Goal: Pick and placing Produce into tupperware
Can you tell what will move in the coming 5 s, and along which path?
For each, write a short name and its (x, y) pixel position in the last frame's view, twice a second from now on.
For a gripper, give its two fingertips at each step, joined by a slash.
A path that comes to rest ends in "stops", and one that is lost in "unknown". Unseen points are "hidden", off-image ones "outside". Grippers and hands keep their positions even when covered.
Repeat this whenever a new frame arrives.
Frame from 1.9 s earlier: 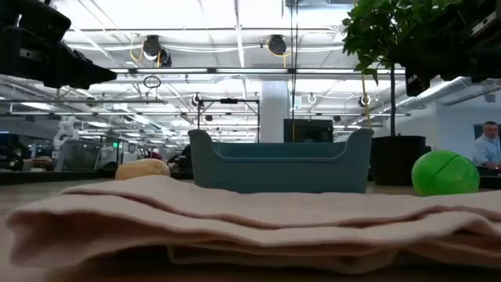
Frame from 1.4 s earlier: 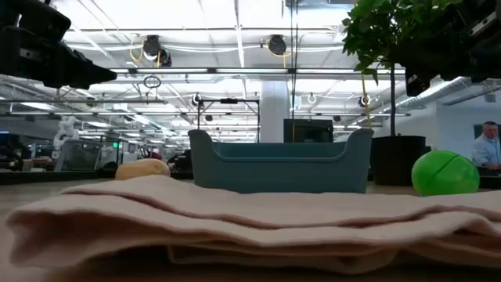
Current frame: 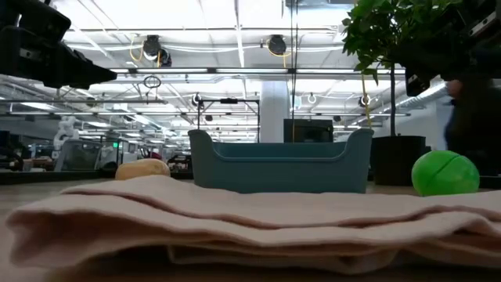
robot's left gripper: (115, 77)/(114, 77) (115, 77)/(114, 77) (117, 62)/(117, 62) (119, 46)/(119, 45) (119, 48)/(119, 48) (119, 48)/(119, 48) (119, 53)/(119, 52) (119, 53)/(119, 53) (119, 53)/(119, 53) (119, 54)/(119, 54) (119, 59)/(118, 59)
robot's right gripper: (389, 53)/(389, 53) (389, 53)/(389, 53) (389, 49)/(389, 49) (390, 37)/(390, 37) (370, 51)/(369, 54) (354, 39)/(354, 39) (314, 26)/(314, 26) (300, 21)/(300, 21) (277, 33)/(277, 33) (278, 80)/(278, 80) (280, 99)/(280, 100)

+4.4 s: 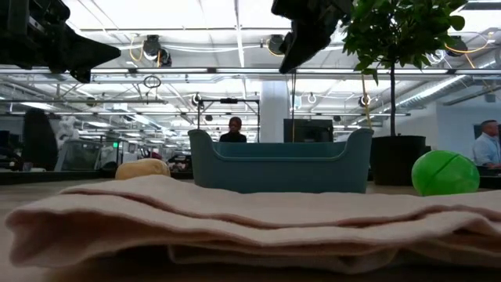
robot's left gripper: (119, 54)/(119, 54) (119, 58)/(118, 58) (119, 61)/(118, 61) (119, 61)/(118, 61) (118, 68)/(117, 68) (117, 70)/(117, 70) (117, 73)/(116, 73) (116, 77)/(115, 77) stops
robot's right gripper: (280, 71)/(280, 71) (283, 101)/(283, 101) (278, 93)/(273, 97) (281, 91)/(272, 99) (281, 114)/(269, 119) (294, 134)/(274, 135) (295, 143)/(268, 138) (301, 168)/(269, 162) (294, 172)/(265, 165) (293, 176)/(265, 169) (289, 175)/(269, 170)

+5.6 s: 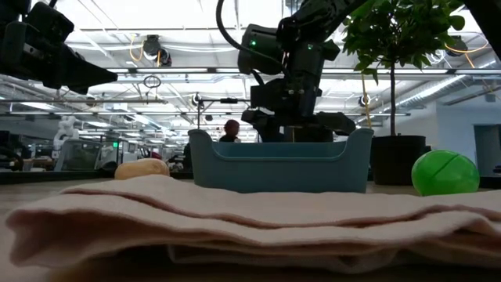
green toy melon: hidden hidden (265, 101) (259, 79) (254, 59) (247, 42) (254, 70) (249, 77) (252, 100) (253, 130) (253, 150)
robot's right gripper: (291, 175)/(271, 170) (283, 151)/(265, 146) (262, 94)/(249, 93) (259, 72)/(247, 75) (246, 41)/(235, 53) (236, 24)/(222, 40) (244, 54)/(228, 69) (243, 59)/(230, 76) (250, 99)/(227, 98) (253, 139)/(227, 134) (249, 149)/(225, 143)

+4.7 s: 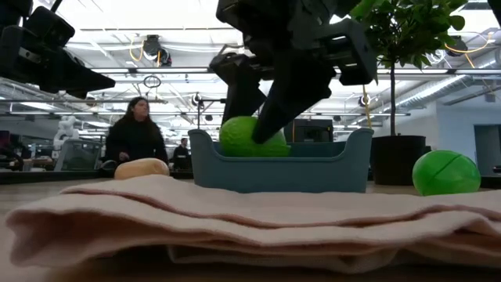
green toy melon: (253, 142) (253, 153) (250, 154) (243, 151) (244, 154) (247, 161) (248, 168) stops
robot's right gripper: (251, 140)/(226, 135) (250, 154)/(226, 147) (249, 155)/(224, 147) (236, 150)/(219, 145) (227, 139)/(213, 140) (236, 168)/(219, 164) (239, 170)/(220, 166) (238, 161)/(219, 158) (241, 131)/(224, 132) (232, 108)/(221, 111) (227, 109)/(226, 109)

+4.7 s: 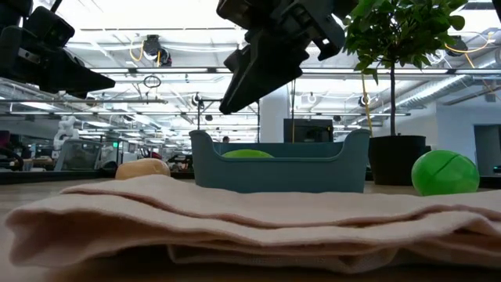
robot's left gripper: (113, 86)/(112, 86) (113, 86)/(112, 86) (113, 86)/(112, 86) (113, 86)/(113, 86) (113, 86)/(112, 86) (113, 87)/(112, 86) (113, 87)/(112, 86) (113, 87)/(112, 86) (115, 71)/(114, 71) (121, 36)/(120, 36) (142, 17)/(141, 17)
robot's right gripper: (229, 109)/(224, 110) (228, 108)/(228, 108) outside outside outside outside (362, 26)/(362, 26) (369, 43)/(369, 43) (369, 44)/(369, 44) stops

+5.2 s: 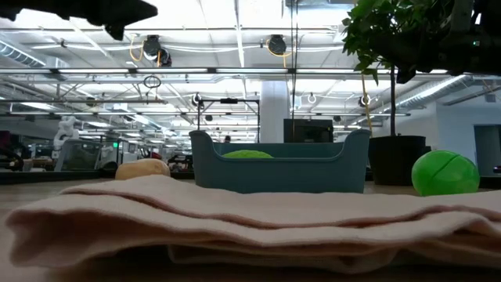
robot's left gripper: (158, 11)/(158, 11) outside outside (199, 27)/(196, 21) (193, 33)/(189, 27) (177, 41)/(171, 35) (185, 59)/(175, 56) (191, 53)/(182, 49) (200, 51)/(169, 42) (196, 78)/(148, 77) (189, 105)/(139, 122)
robot's right gripper: (369, 48)/(369, 48) (369, 49)/(369, 49) (369, 50)/(369, 50) (368, 51)/(368, 51) (368, 54)/(368, 54) (368, 53)/(368, 53) (367, 56)/(367, 56) stops

